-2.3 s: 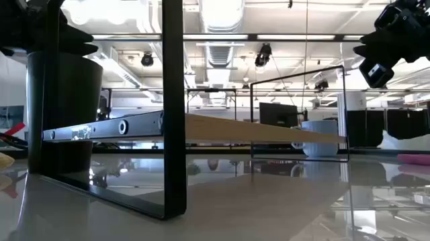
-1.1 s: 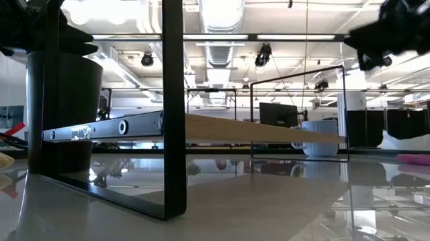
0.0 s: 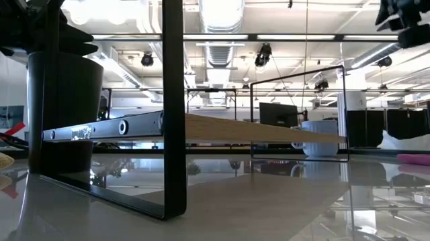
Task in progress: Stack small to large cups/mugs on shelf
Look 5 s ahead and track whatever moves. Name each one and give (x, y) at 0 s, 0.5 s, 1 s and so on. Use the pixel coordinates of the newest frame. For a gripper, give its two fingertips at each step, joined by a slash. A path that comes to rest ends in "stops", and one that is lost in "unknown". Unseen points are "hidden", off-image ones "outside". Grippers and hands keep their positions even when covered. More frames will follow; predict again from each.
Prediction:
light blue ribbed mug: (318, 139) (318, 139) (318, 139) (318, 139) (318, 139) (318, 139) (318, 139) (318, 139) (314, 114) (285, 39) (259, 4)
robot's right gripper: (375, 25)/(377, 29) outside outside (307, 19)/(311, 20) (303, 58)/(306, 59) (326, 95)/(337, 95) (326, 122)/(341, 122) (328, 132)/(336, 132) (327, 118)/(327, 118) (302, 37)/(302, 37) outside

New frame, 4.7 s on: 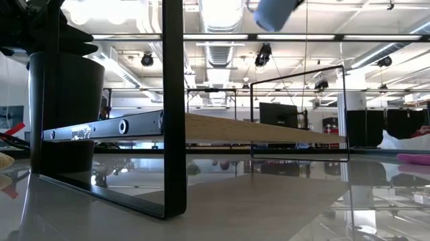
light blue ribbed mug: (274, 10) (257, 5) (271, 30) (275, 60) (280, 90) (277, 105) stops
robot's right gripper: (292, 12)/(292, 12) outside (306, 31)/(306, 31) (300, 78)/(300, 78) (303, 91)/(303, 91) (300, 98)/(300, 98) (290, 88)/(304, 90) outside outside outside outside

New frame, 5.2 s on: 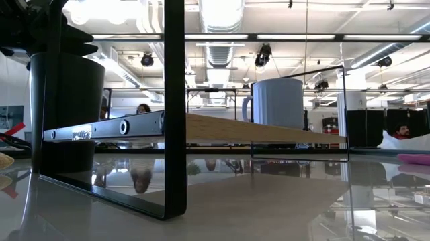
teal and brown glazed mug: hidden hidden hidden hidden hidden hidden hidden (406, 30) (300, 32) (251, 56) (240, 72)
robot's right gripper: outside outside outside outside outside outside outside outside (310, 34)/(311, 35) (257, 62)/(258, 63) (257, 75)/(258, 76)

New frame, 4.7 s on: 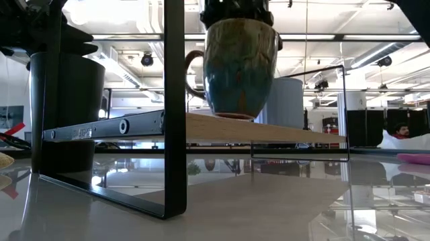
teal and brown glazed mug: (239, 69) (241, 74) (243, 78) stops
robot's left gripper: (98, 54)/(95, 46) (98, 54)/(95, 46) (98, 54)/(95, 46) (98, 54)/(95, 46) (99, 54)/(96, 47) (101, 8)/outside (105, 22)/(105, 14) (99, 60)/(99, 54) (98, 46)/(96, 39) (85, 60)/(81, 54) (92, 79)/(89, 75)
robot's right gripper: (252, 70)/(253, 71) (255, 76)/(256, 77) (256, 76)/(260, 80) (251, 46)/(255, 51) outside/(232, 1) (237, 3)/(240, 9) (271, 27)/(276, 31) (277, 9)/(287, 18) outside/(307, 2) (308, 8)/(318, 16) (310, 13)/(320, 21)

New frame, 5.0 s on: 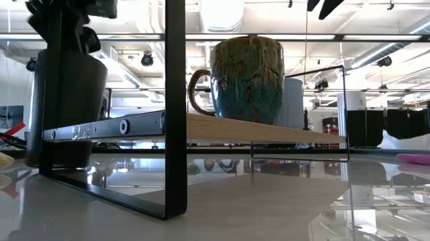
tall dark cup: (66, 108) (51, 109) (37, 109) (21, 100) (11, 94) (9, 102) (9, 102) (9, 102) (9, 102) (9, 102) (11, 82)
wooden shelf with black metal frame: (195, 124) (195, 124) (195, 124) (197, 124) (202, 124) (207, 124) stops
robot's left gripper: (92, 79)/(89, 75) (85, 88)/(82, 84) (82, 77)/(79, 72) (52, 64)/(47, 55) (58, 44)/(53, 31) (55, 51)/(49, 39) (53, 23)/(47, 9) (54, 52)/(50, 43) (50, 62)/(45, 54) (46, 82)/(41, 75) (35, 80)/(35, 80)

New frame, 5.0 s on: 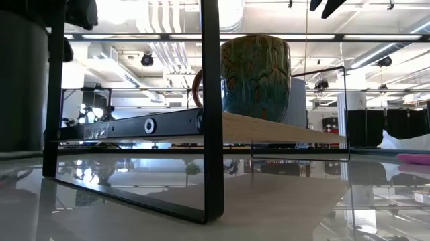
tall dark cup: (11, 82) (85, 47) (150, 19) (175, 22) (181, 47) (186, 48) stops
robot's left gripper: (35, 80)/(35, 80) (84, 37)/(84, 37) (151, 17)/(151, 17) (171, 12)/(171, 12) (177, 40)/(177, 40) (175, 40)/(175, 40) (184, 40)/(184, 40) (179, 41)/(179, 41) (178, 39)/(178, 39) (177, 36)/(177, 36) (180, 35)/(180, 35)
robot's right gripper: (313, 13)/(322, 19) (312, 13)/(323, 20) (309, 17)/(320, 24) (310, 16)/(320, 23) (311, 16)/(320, 23) (317, 26)/(325, 32) (318, 27)/(326, 33) (319, 25)/(327, 31) (321, 22)/(329, 29) (323, 18)/(332, 25) (323, 18)/(332, 25)

